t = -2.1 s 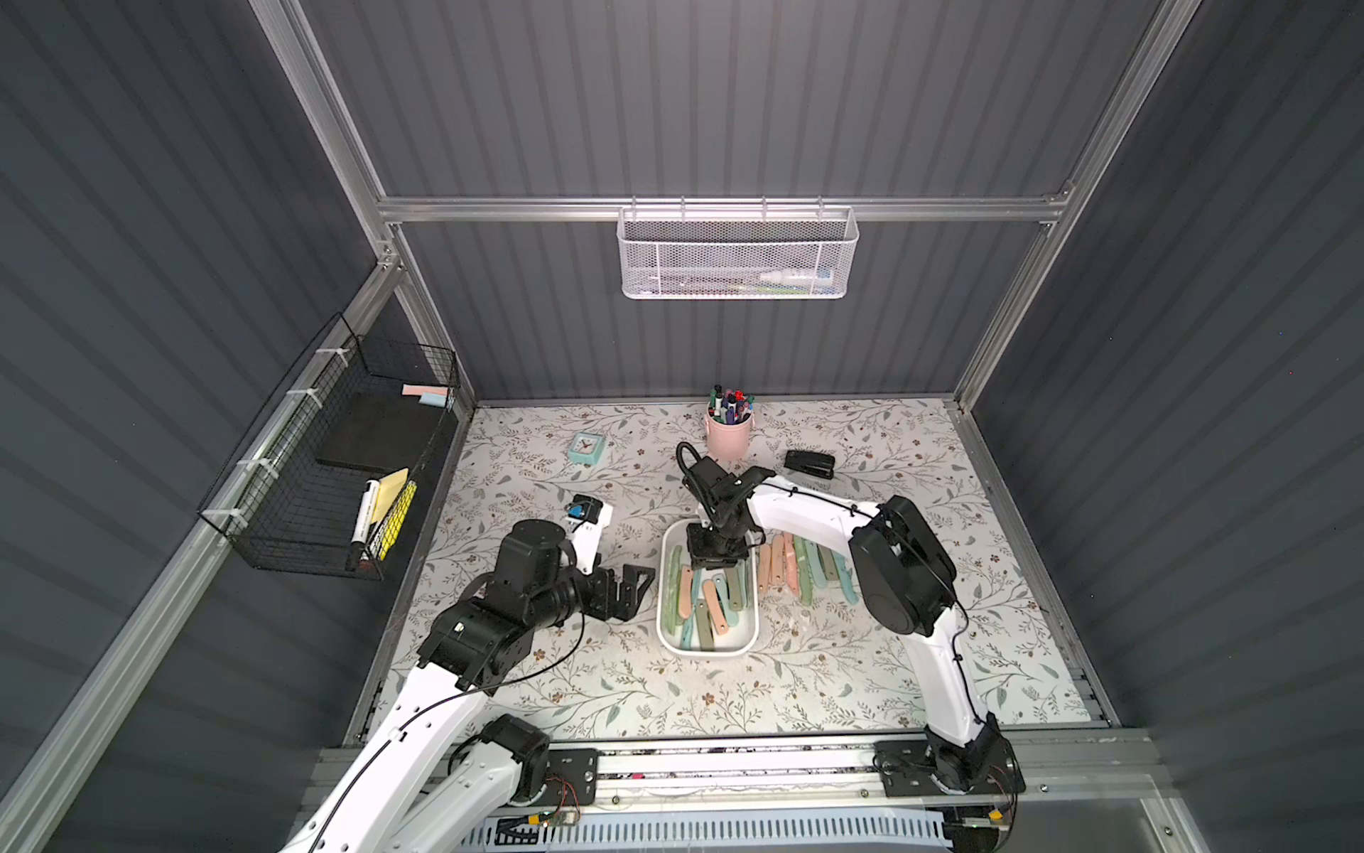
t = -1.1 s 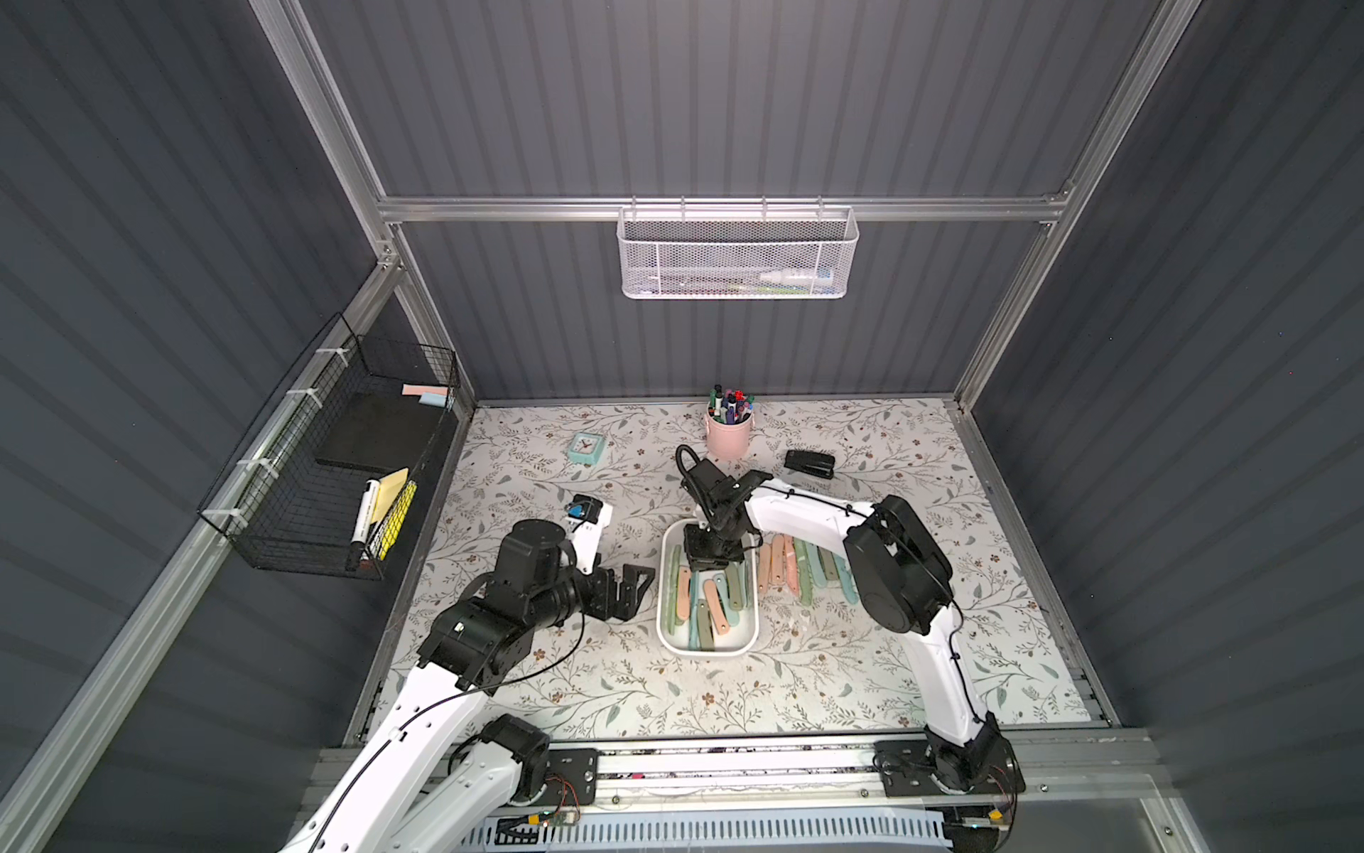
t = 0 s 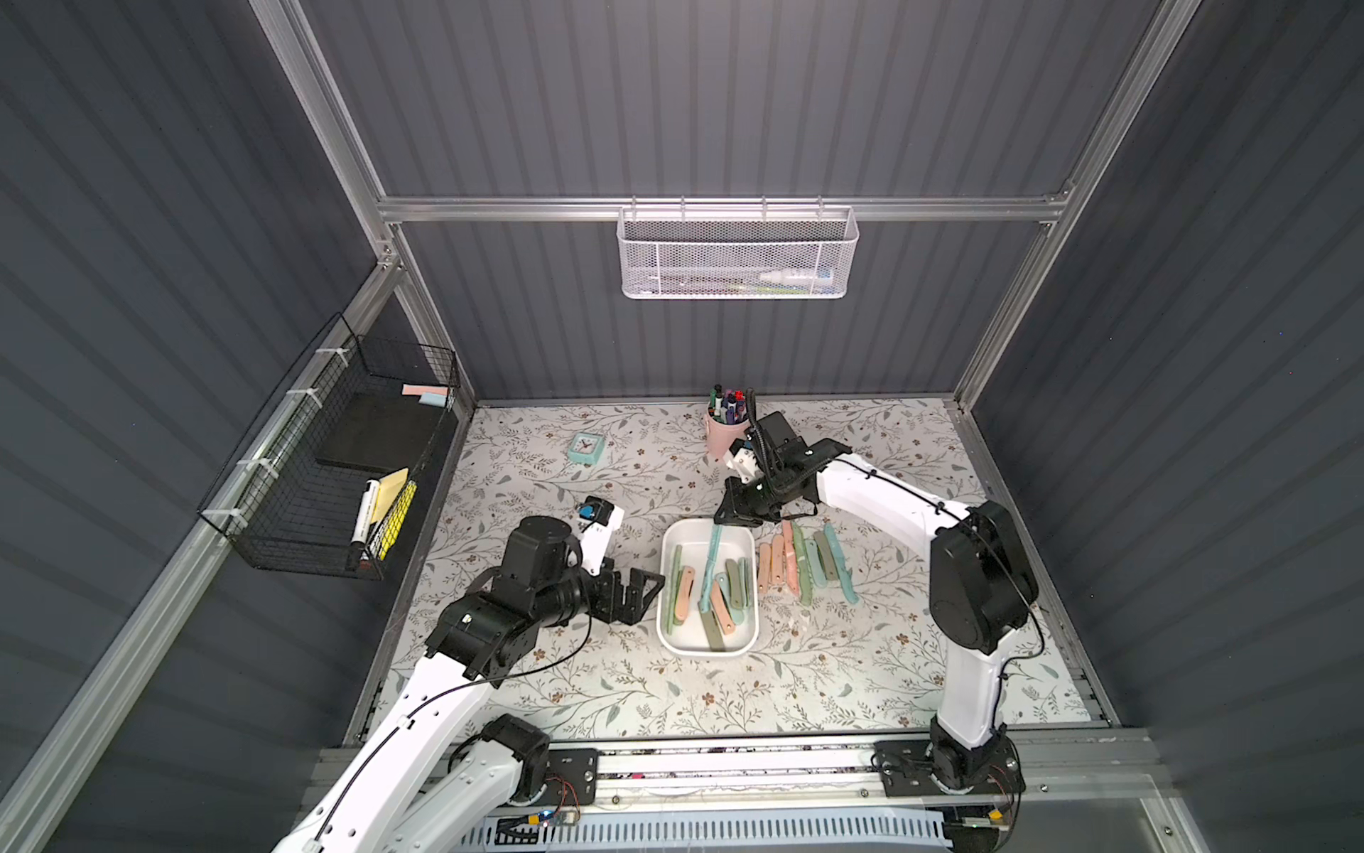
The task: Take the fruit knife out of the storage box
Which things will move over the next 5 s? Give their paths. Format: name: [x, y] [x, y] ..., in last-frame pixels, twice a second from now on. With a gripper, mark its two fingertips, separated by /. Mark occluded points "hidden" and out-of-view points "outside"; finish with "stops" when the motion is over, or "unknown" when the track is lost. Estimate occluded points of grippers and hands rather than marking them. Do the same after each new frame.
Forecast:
teal fruit knife: [710, 567] [695, 584] [695, 589] [699, 588] [704, 587] [705, 575] [739, 560] [833, 561] [855, 565] stops
right gripper: [714, 522]/[725, 525] [695, 537]/[708, 540] [688, 563]/[705, 563] [691, 564]/[707, 564] [694, 565]/[709, 565] [695, 548]/[708, 548] [730, 524]/[743, 526] [823, 530]/[835, 535] [844, 542]/[857, 546] stops

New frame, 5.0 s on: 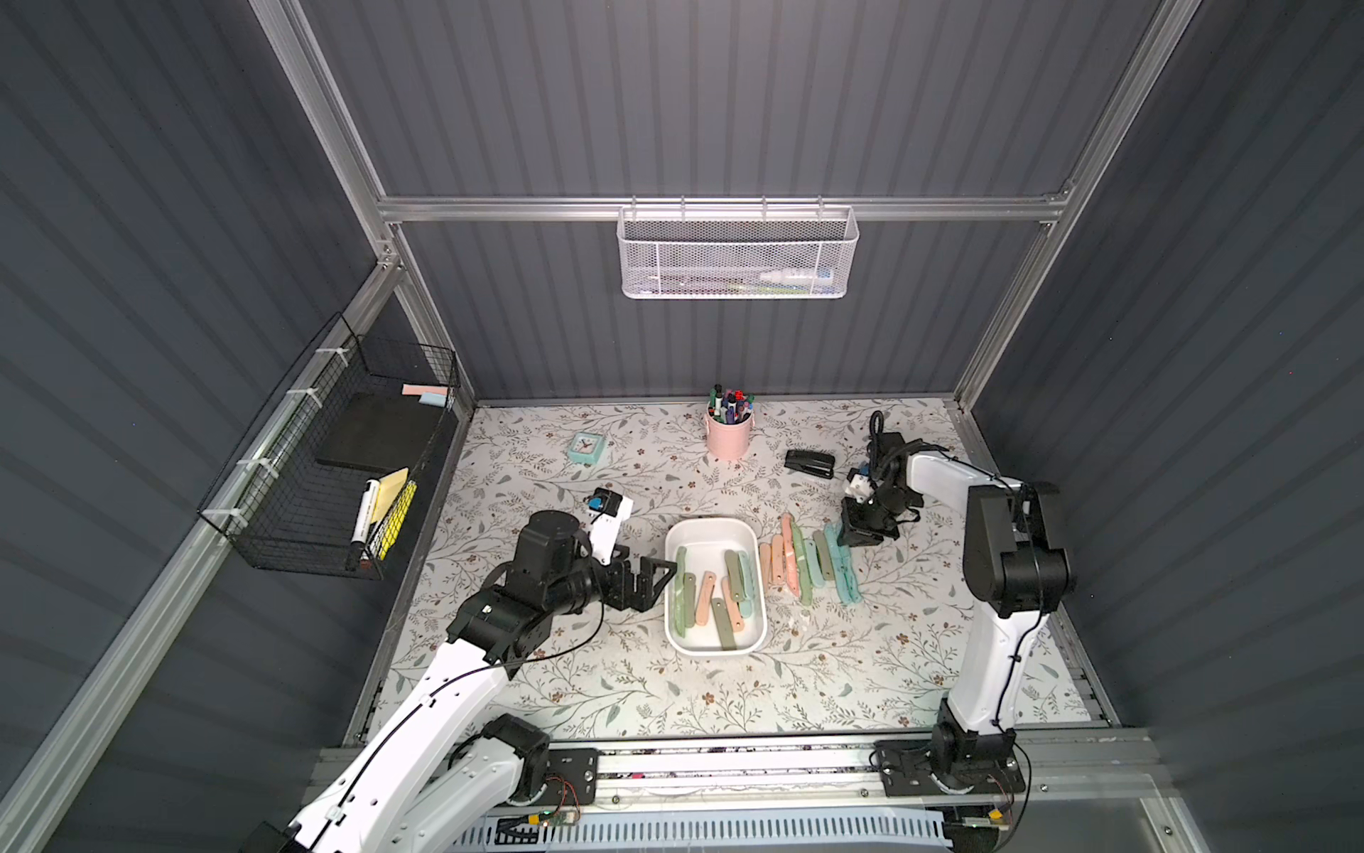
right gripper: [838, 544]/[852, 546] [835, 537]/[852, 543] [789, 526]/[807, 539] [711, 572]/[731, 579] [699, 585]/[721, 585] [696, 590]/[718, 590] [694, 577]/[714, 577] [693, 555]/[710, 555] [693, 567]/[710, 567] stops

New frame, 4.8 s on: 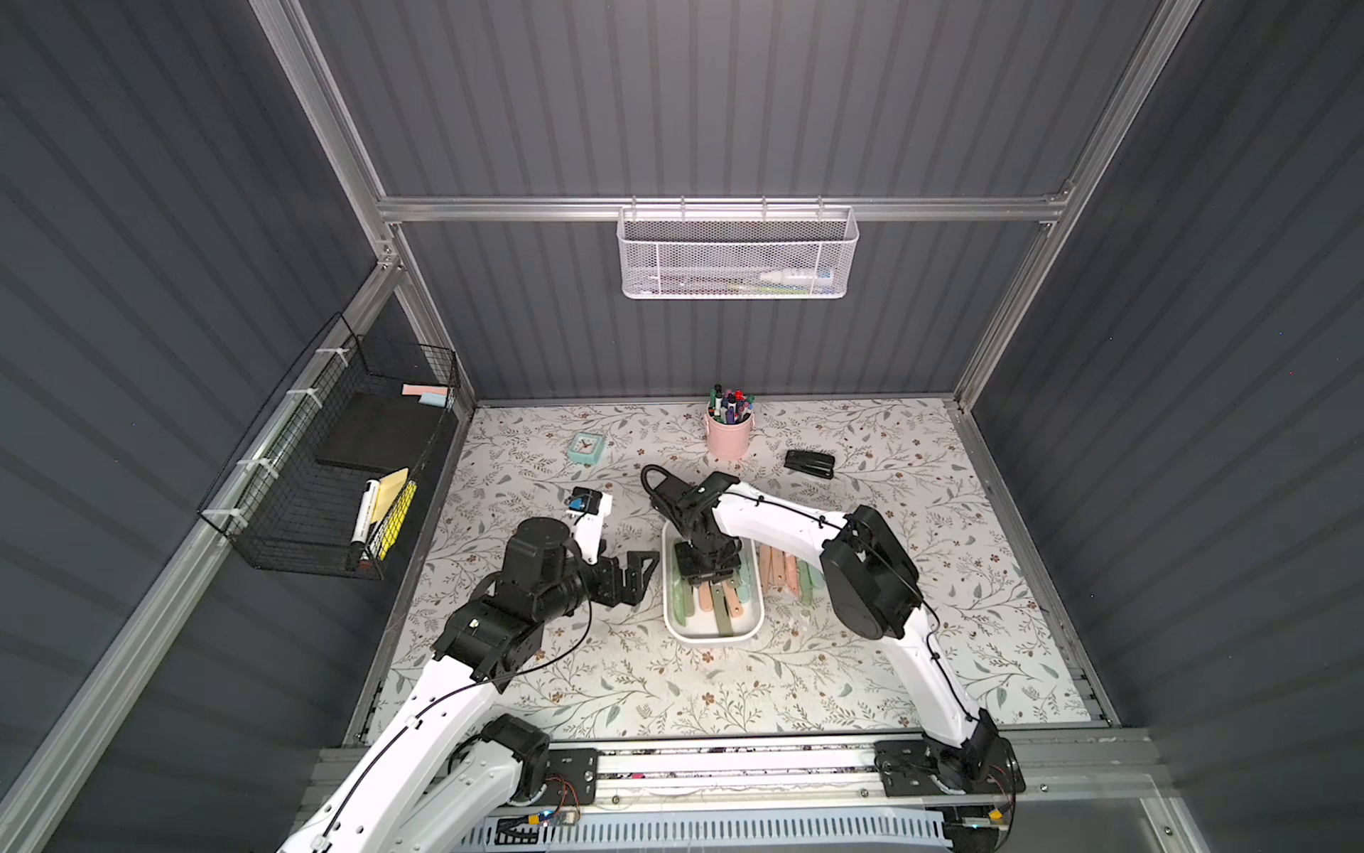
pink fruit knife: [703, 586] [704, 570] [705, 554] [711, 528] [804, 534] [854, 554] [861, 560] [861, 561] [861, 561] [861, 561] hidden
left gripper: [656, 554]/[637, 603] [658, 554]/[637, 603] [659, 554]/[637, 603] [675, 563]/[643, 611] stops
right gripper: [690, 582]/[710, 582] [694, 568]/[711, 568] [697, 554]/[712, 554] [704, 526]/[717, 526] [796, 527]/[810, 529] [846, 548]/[861, 548] [852, 554]/[867, 554] [851, 554]/[869, 554] [849, 550]/[871, 551] [835, 535]/[859, 539] [789, 543]/[815, 544]

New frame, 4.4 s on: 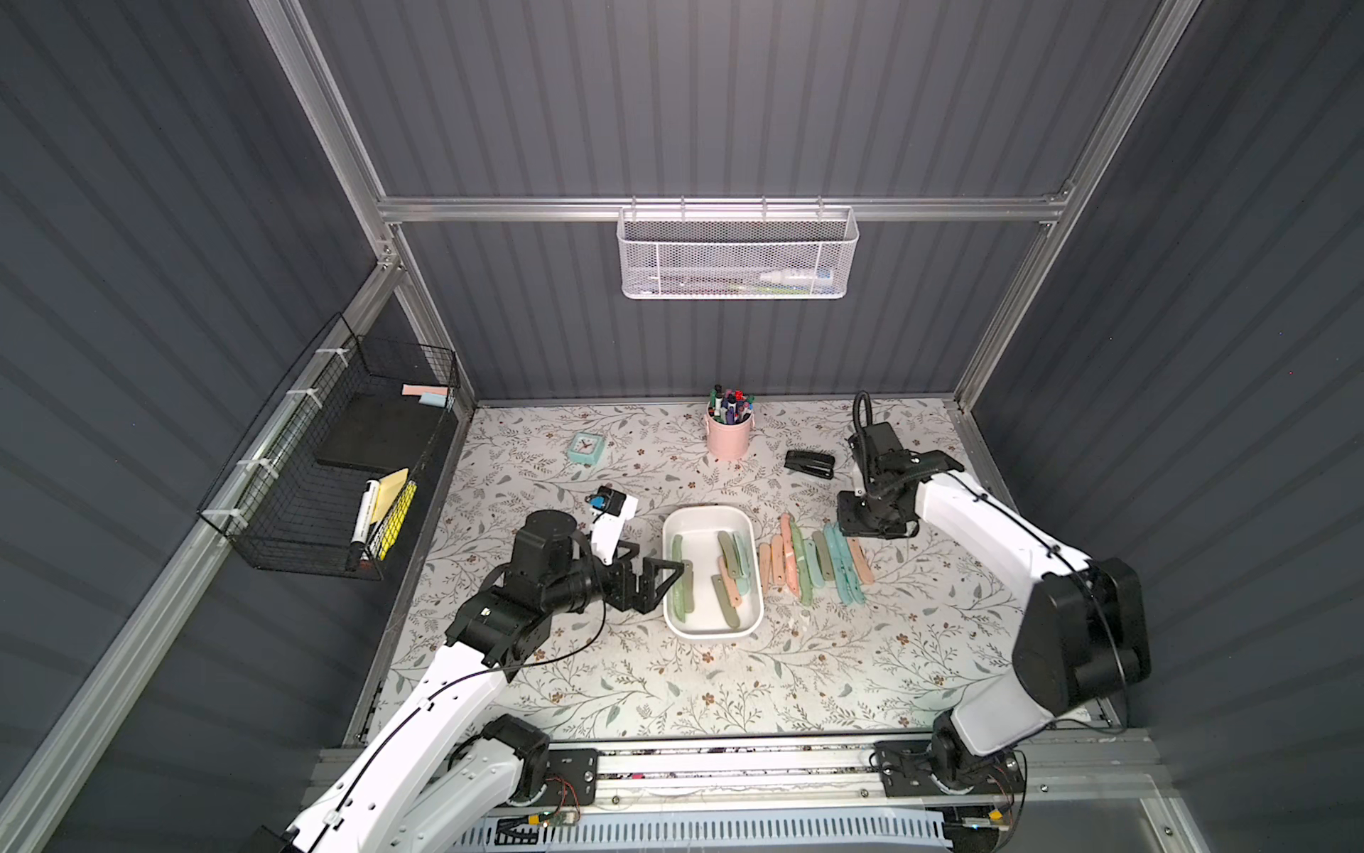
olive green fruit knife: [729, 554] [729, 554] [729, 554] [729, 554] [729, 554] [729, 554] [725, 553] [704, 563] stops
left gripper: [684, 567]/[646, 610] [678, 564]/[644, 608] [671, 560]/[642, 607] [665, 557]/[639, 606] [665, 557]/[639, 606] [667, 557]/[641, 606] [672, 562]/[643, 607] [675, 565]/[645, 609] [679, 558]/[651, 598] [700, 566]/[668, 583] [720, 576]/[684, 570]
right gripper: [844, 533]/[867, 537] [799, 542]/[823, 543] [753, 550]/[779, 549] [708, 559]/[735, 554] [708, 557]/[734, 555] [708, 555]/[733, 551] [706, 553]/[731, 548] [704, 547]/[729, 545] [715, 558]/[741, 556] [769, 540]/[781, 552] [818, 516]/[815, 547]

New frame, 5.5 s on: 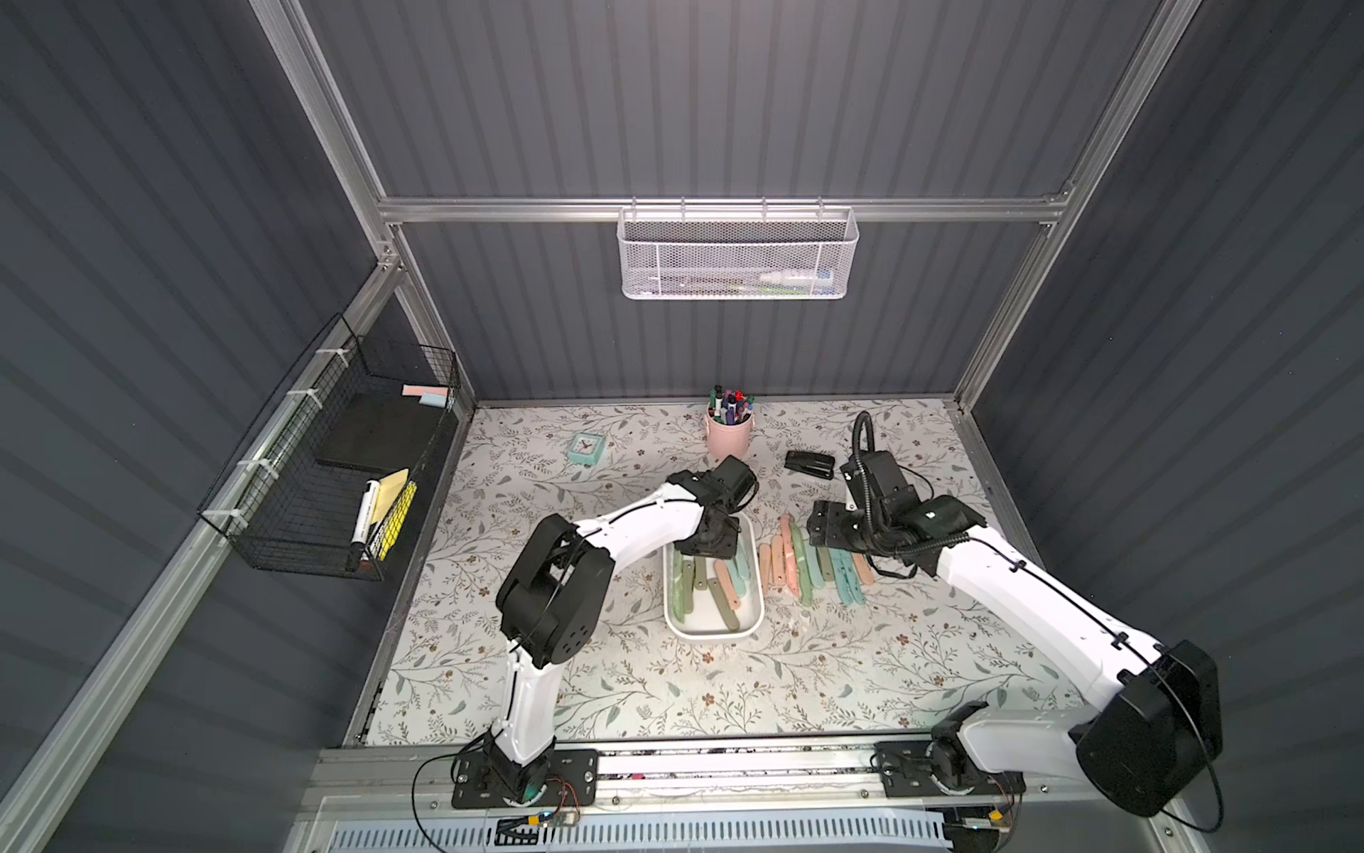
olive green fruit knife: [699, 565] [699, 565] [700, 565] [705, 563] [688, 544] [637, 535] [627, 537] [627, 537] [621, 527] [620, 523] [624, 544]
left gripper: [720, 561]/[690, 557] [714, 562]/[690, 560] [711, 560]/[694, 558] [714, 555]/[701, 553] [696, 537]/[683, 536] [644, 522]/[631, 522] [637, 550]/[622, 554] [637, 550]/[622, 554] [632, 531]/[614, 537] [627, 525]/[610, 531] [631, 546]/[614, 551]

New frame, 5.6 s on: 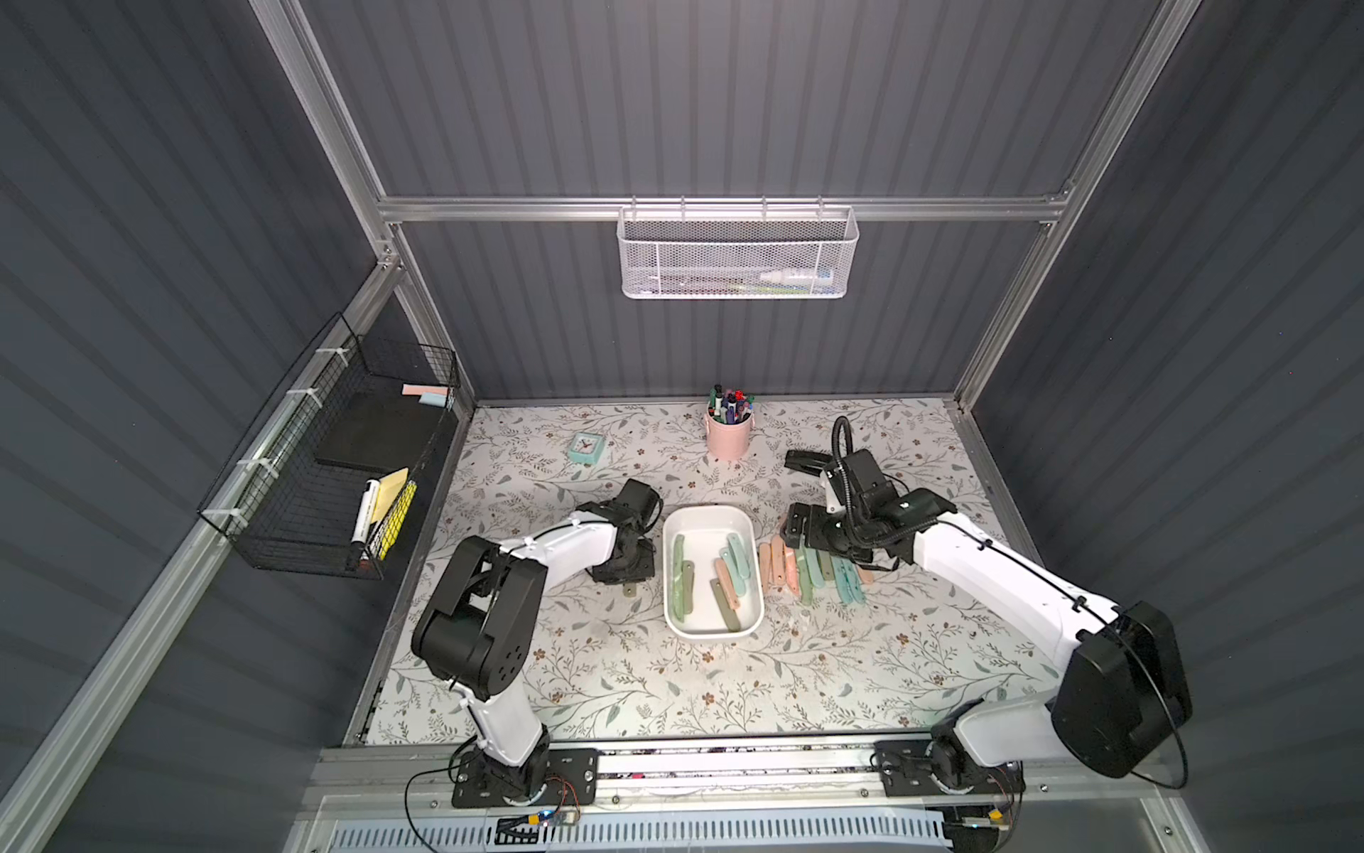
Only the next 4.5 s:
pink fruit knife: [727, 582] [727, 582] [727, 582] [727, 582] [727, 582] [727, 582] [725, 582] [718, 580] [717, 559] [716, 546]
left gripper: [637, 578]/[620, 582] [647, 568]/[629, 585] [656, 547]/[648, 582] stops
right gripper: [791, 510]/[784, 544] [778, 510]/[773, 548] [728, 526]/[733, 563] [693, 550]/[705, 584] [695, 563]/[710, 589] [701, 574]/[718, 586] [708, 584]/[727, 582] [708, 580]/[725, 578] [708, 560]/[723, 558] [708, 548]/[723, 546]

